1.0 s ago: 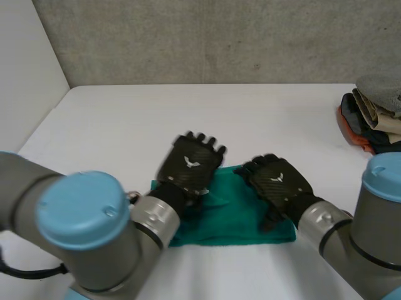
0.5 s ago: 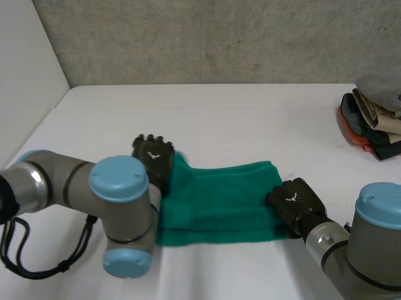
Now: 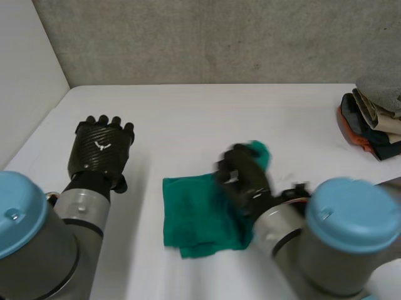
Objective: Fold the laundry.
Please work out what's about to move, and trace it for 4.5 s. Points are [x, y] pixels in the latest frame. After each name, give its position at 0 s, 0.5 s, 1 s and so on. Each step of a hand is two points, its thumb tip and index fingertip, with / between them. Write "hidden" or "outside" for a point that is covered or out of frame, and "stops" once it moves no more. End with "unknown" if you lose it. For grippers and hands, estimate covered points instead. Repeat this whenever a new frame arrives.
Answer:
green towel: [214, 205] [202, 214] [197, 216] [193, 217] [190, 217] [186, 211] [182, 206] [207, 185] [326, 46] [387, 77]
left robot hand: [122, 189]/[130, 126] [154, 174]/[164, 109] [165, 232]/[177, 175] [170, 205]/[188, 146] [178, 179]/[201, 119] [194, 177]/[226, 115] [209, 176]/[250, 111] [211, 173]/[251, 109] [219, 153]/[264, 78] [222, 164]/[268, 90]
right robot hand: [229, 186]/[217, 170] [221, 199]/[190, 131] [224, 231]/[200, 174] [225, 240]/[194, 183] [212, 259]/[177, 204] [211, 249]/[179, 200] [209, 239]/[180, 196] [229, 201]/[216, 177] [352, 46]/[347, 21] outside

